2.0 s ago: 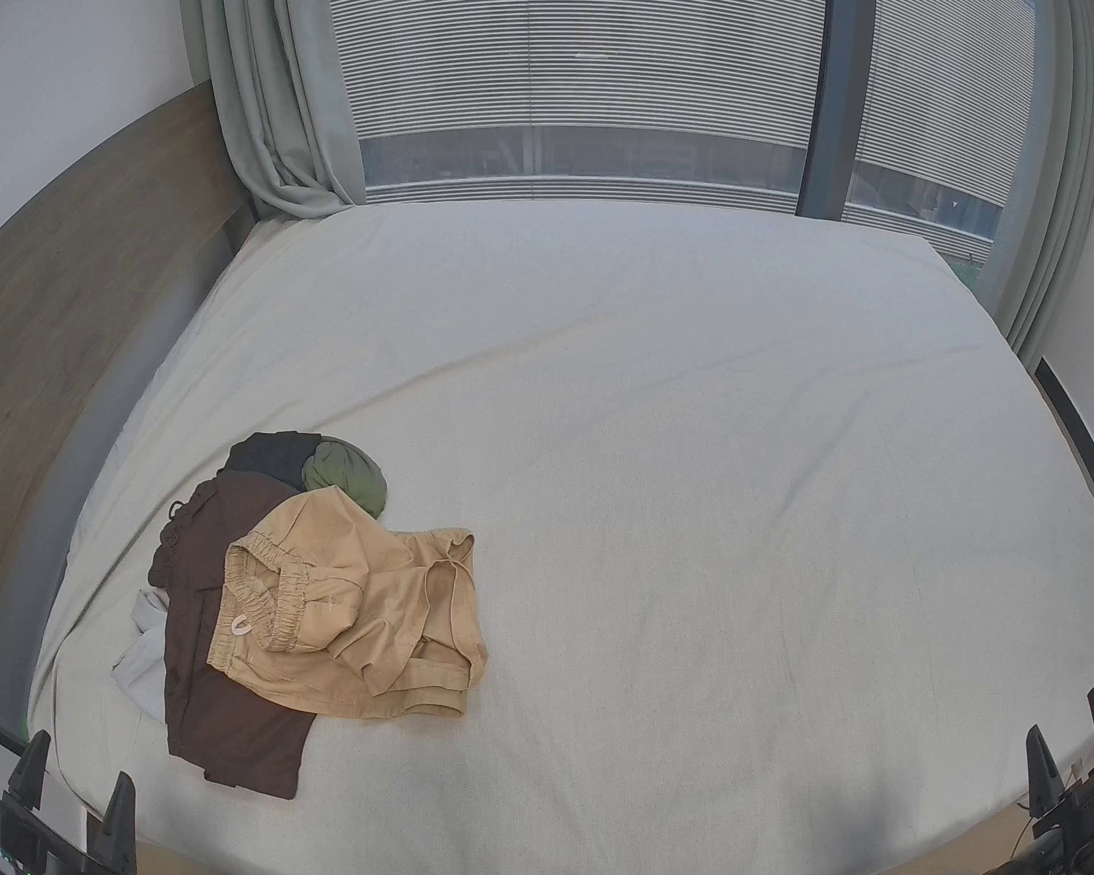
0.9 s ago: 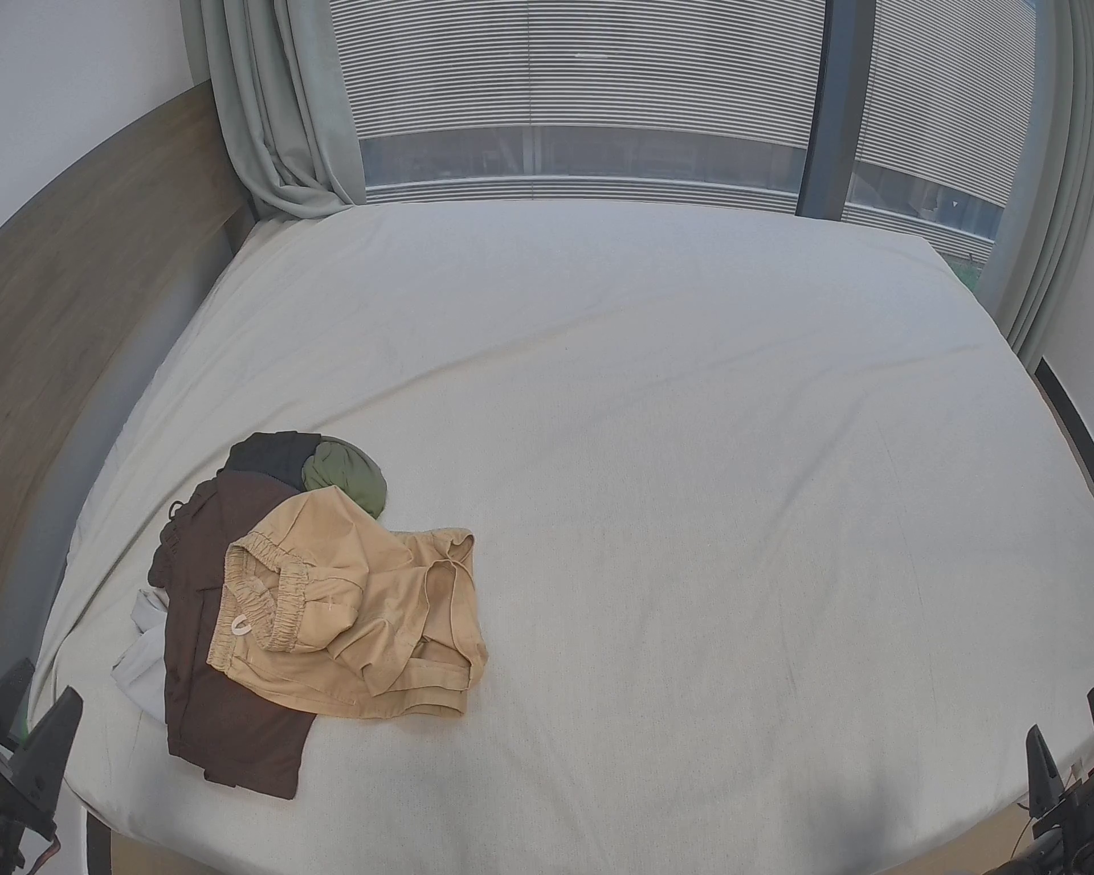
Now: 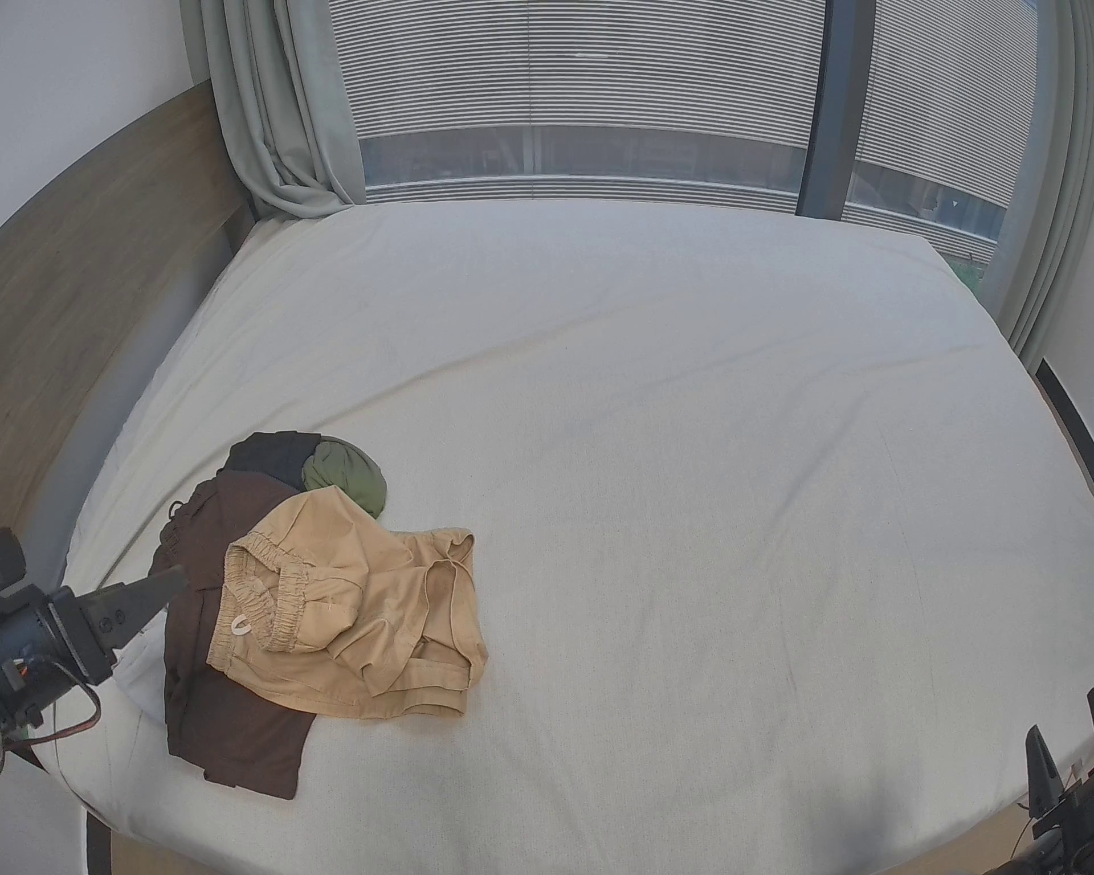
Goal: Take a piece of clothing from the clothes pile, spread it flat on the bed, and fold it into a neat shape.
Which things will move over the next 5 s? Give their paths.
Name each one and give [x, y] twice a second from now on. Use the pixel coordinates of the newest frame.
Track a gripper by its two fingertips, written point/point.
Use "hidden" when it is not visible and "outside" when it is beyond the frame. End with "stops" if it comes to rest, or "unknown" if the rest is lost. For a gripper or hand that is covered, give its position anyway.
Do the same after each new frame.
robot's left gripper: [122, 585]/[176, 572] [159, 576]/[211, 552] [191, 564]/[245, 543] [217, 575]/[272, 556] [238, 579]/[292, 562] [265, 587]/[318, 571] [286, 590]/[338, 576] [309, 590]/[346, 581] [335, 590]/[337, 588] [316, 542]/[318, 539] [317, 494]/[318, 489]

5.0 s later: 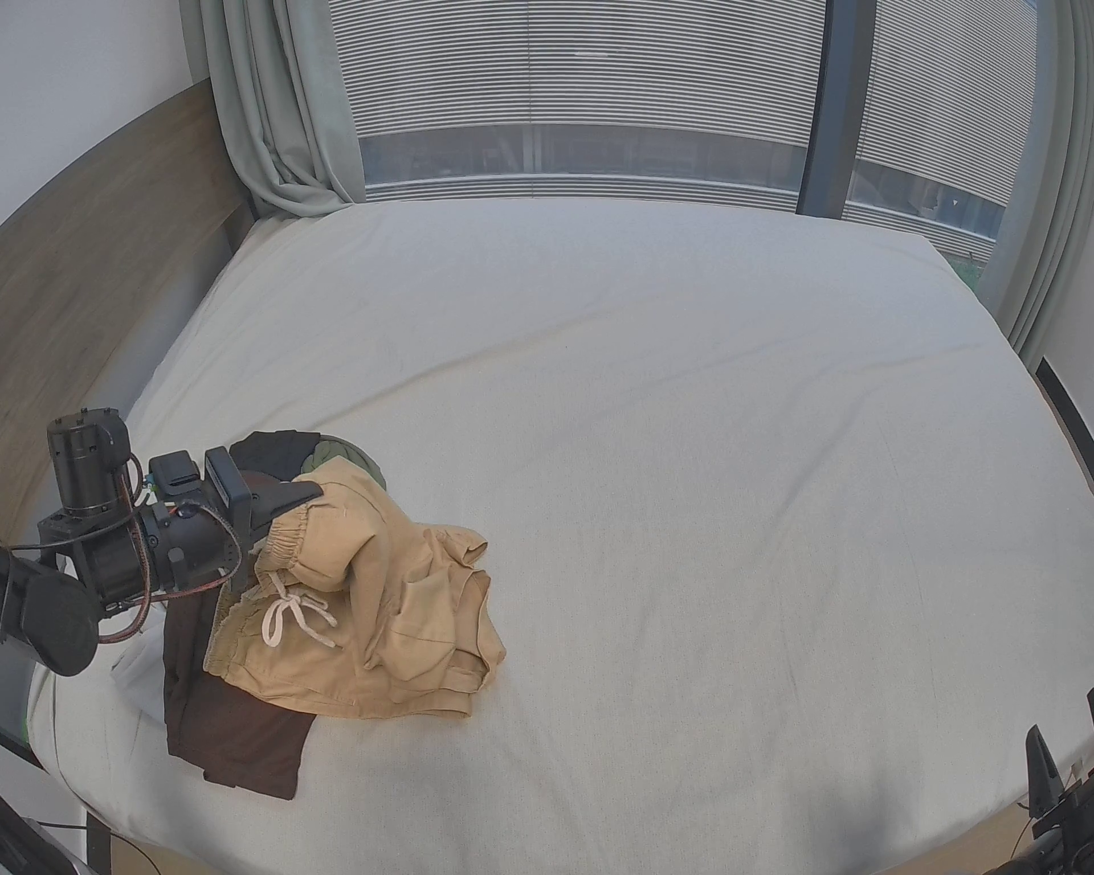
tan drawstring shorts: [359, 603] [367, 590] [417, 563] [460, 537] [511, 520] [564, 505] [615, 491] [676, 537] [729, 550] [689, 549] [638, 567]
robot's left gripper: [317, 494]/[318, 489] [330, 433]/[329, 427] [364, 376]/[362, 368] [387, 313]/[383, 304] [447, 284]/[443, 275] [535, 248]/[531, 239] [616, 233]/[612, 223] [763, 301]/[761, 292] [840, 296]/[837, 286] [727, 312]/[724, 303] [575, 394]/[574, 386]

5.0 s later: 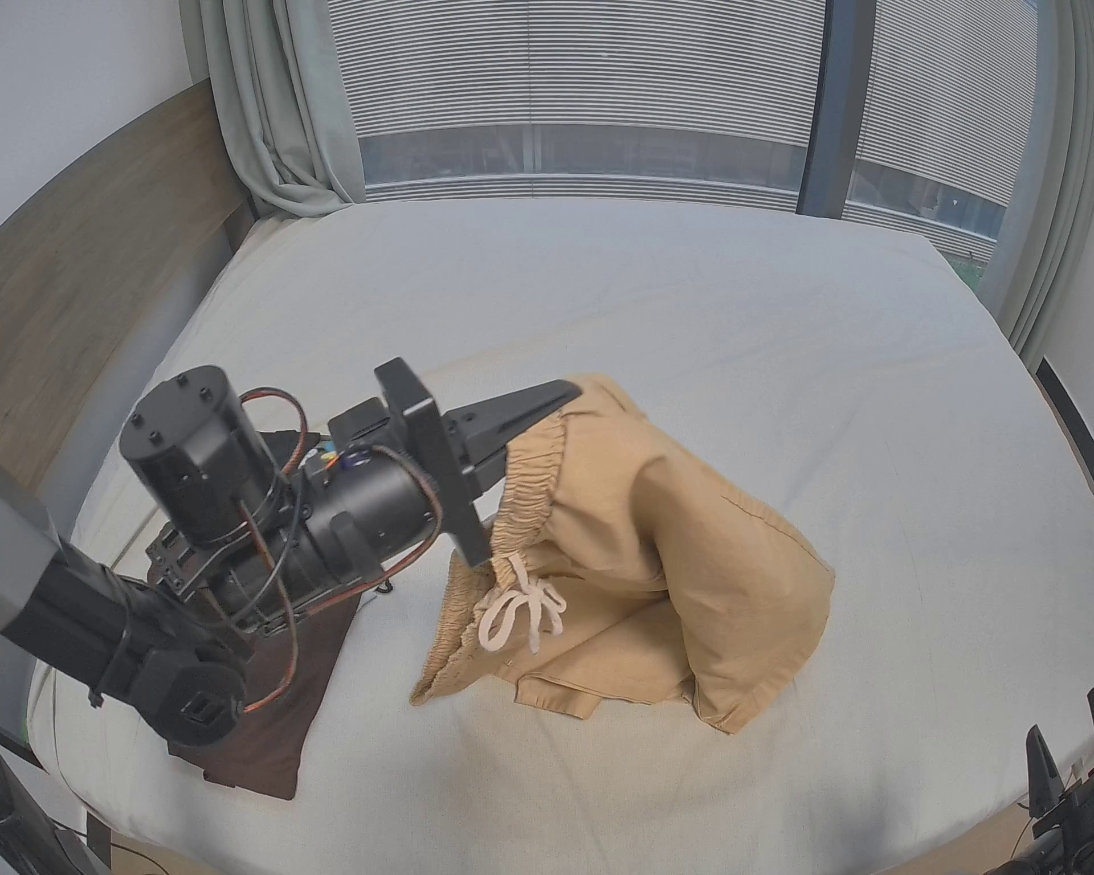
tan drawstring shorts: [638, 567] [603, 584] [590, 605] [577, 626] [565, 632] [558, 634] stops
robot's left gripper: [575, 394]/[574, 386] [468, 460]/[467, 454] [416, 538]/[416, 535] [368, 590]/[369, 590] [347, 596]/[349, 595] [350, 606]/[352, 605] [350, 603]/[351, 603] [350, 599]/[351, 598] [346, 590]/[347, 589] stops
robot's right gripper: [1038, 723]/[1093, 688] [1038, 723]/[1093, 688] [1037, 723]/[1093, 688] [1037, 723]/[1093, 688] [1036, 724]/[1093, 688] [1037, 723]/[1093, 688] [1074, 688]/outside outside outside [1003, 412]/[1019, 420] [887, 405]/[926, 415]

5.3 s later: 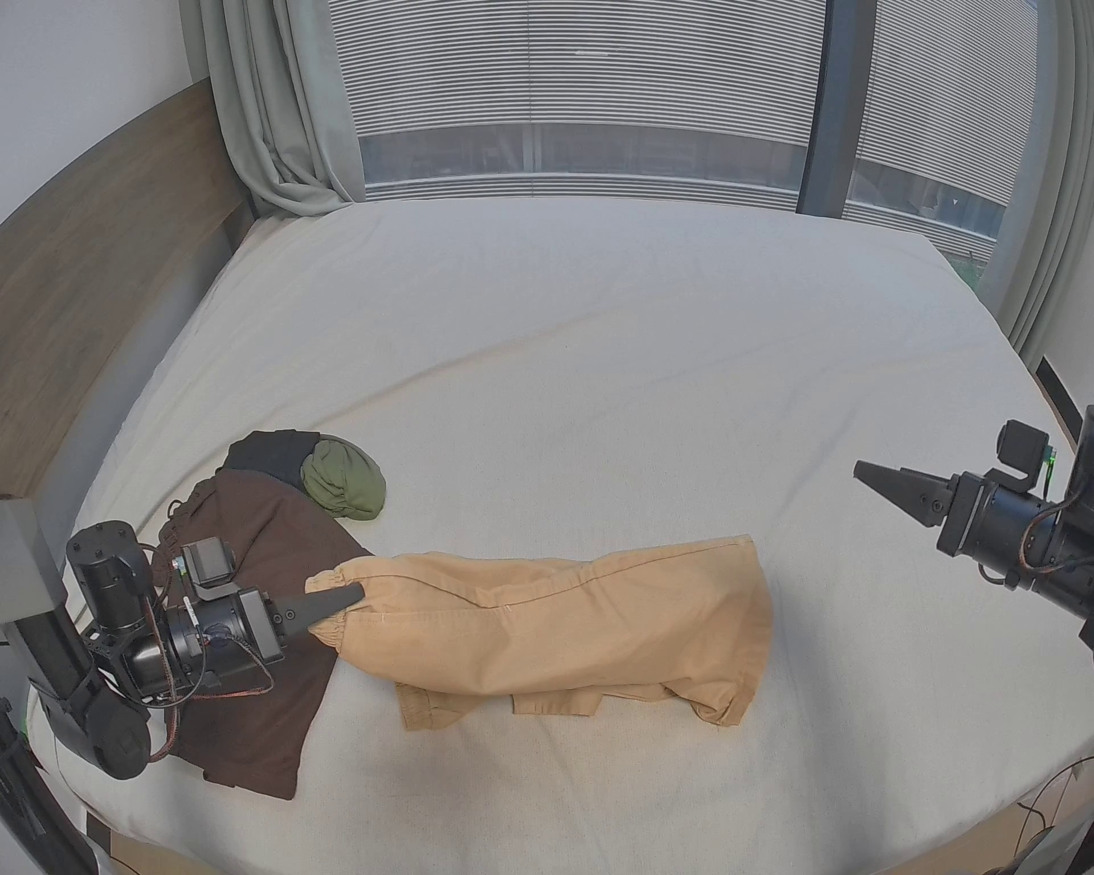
tan drawstring shorts: [554, 629] [554, 629] [554, 629] [554, 629] [549, 631] [545, 632] [540, 634] stops
robot's right gripper: [863, 460]/[906, 466] [810, 494]/[855, 509] [772, 521]/[815, 545] [751, 546]/[789, 574] [738, 553]/[767, 587] [746, 587]/[747, 588] [739, 624]/[740, 625] [714, 692]/[716, 692] [695, 640]/[734, 653] [701, 595]/[734, 620] [702, 564]/[731, 599]

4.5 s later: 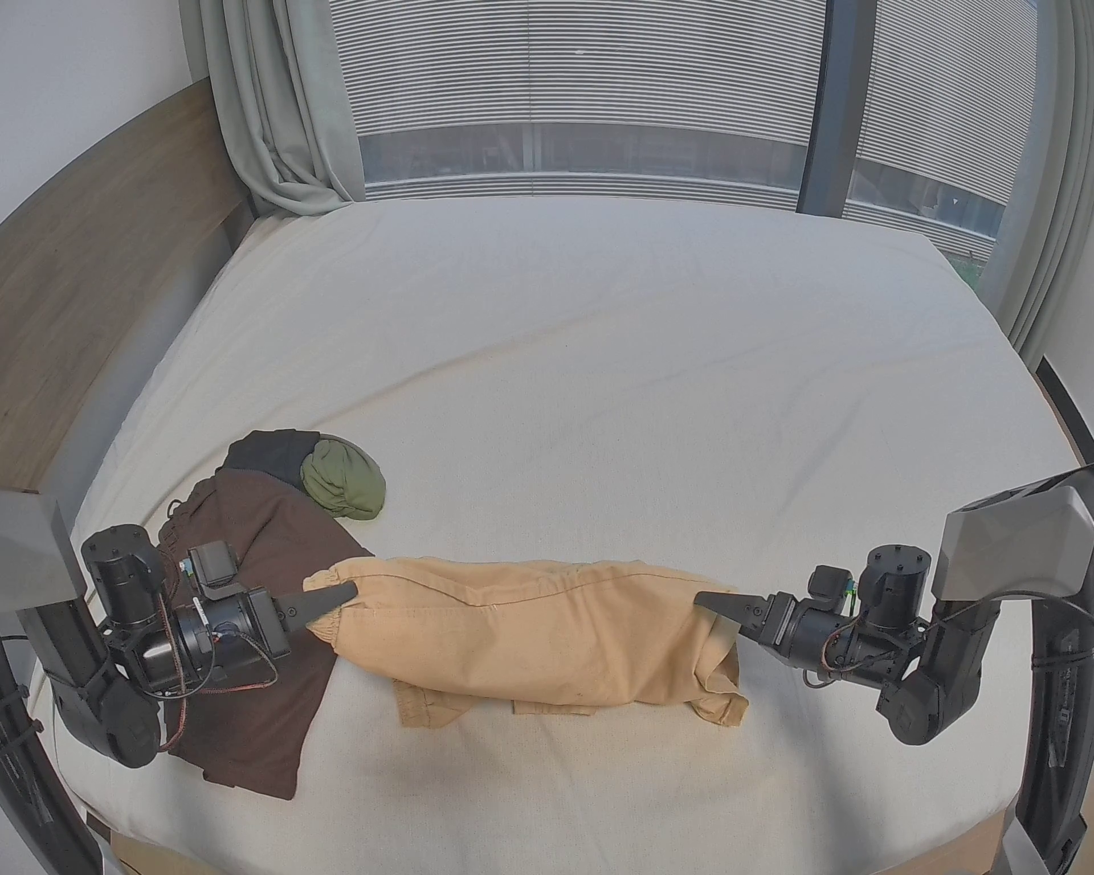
tan drawstring shorts: [533, 636] [536, 635] [539, 635] [542, 634] [550, 622] [559, 609] [558, 588] [558, 573] [560, 561] [561, 550] [559, 547]
robot's left gripper: [350, 587]/[352, 587] [351, 588]/[353, 588] [352, 588]/[353, 588] [352, 589]/[354, 589] [351, 569]/[353, 569] [350, 549]/[351, 549] [334, 501]/[336, 501] [324, 480]/[326, 479] [310, 471]/[312, 471] stops
robot's right gripper: [701, 595]/[734, 620] [702, 564]/[731, 599] [700, 553]/[728, 588] [718, 559]/[719, 561] [739, 533]/[740, 534] [759, 517]/[760, 518] [779, 495]/[780, 496] [805, 476]/[806, 477] [824, 459]/[825, 460] [833, 451]/[834, 452] [829, 450]/[830, 451]

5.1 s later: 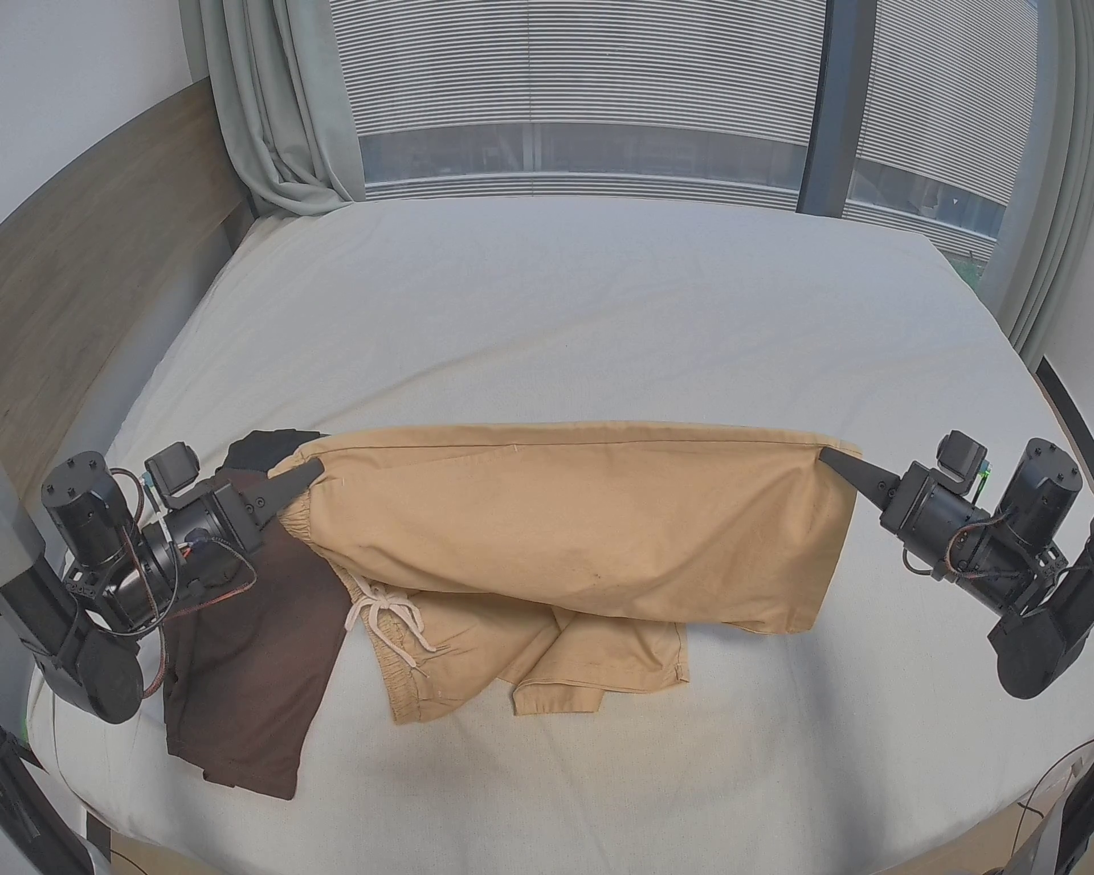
tan drawstring shorts: [559, 547] [561, 518] [559, 509] [562, 504] [566, 508] [558, 521] [551, 534] [545, 547] stops
robot's left gripper: [313, 464]/[315, 464] [312, 424]/[314, 423] [325, 398]/[327, 397] [347, 391]/[349, 389] [370, 393]/[372, 391] [392, 388]/[394, 386] [397, 386]/[407, 380] [382, 412]/[418, 383] [355, 438]/[394, 405] [337, 495]/[380, 468] [326, 533]/[370, 516]
robot's right gripper: [827, 449]/[828, 450] [825, 408]/[826, 409] [811, 400]/[812, 401] [797, 390]/[798, 391] [784, 389]/[785, 391] [780, 402]/[781, 403] [766, 401]/[777, 411] [755, 437]/[782, 458] [726, 511]/[761, 525] [687, 546]/[728, 557] [672, 575]/[715, 587]

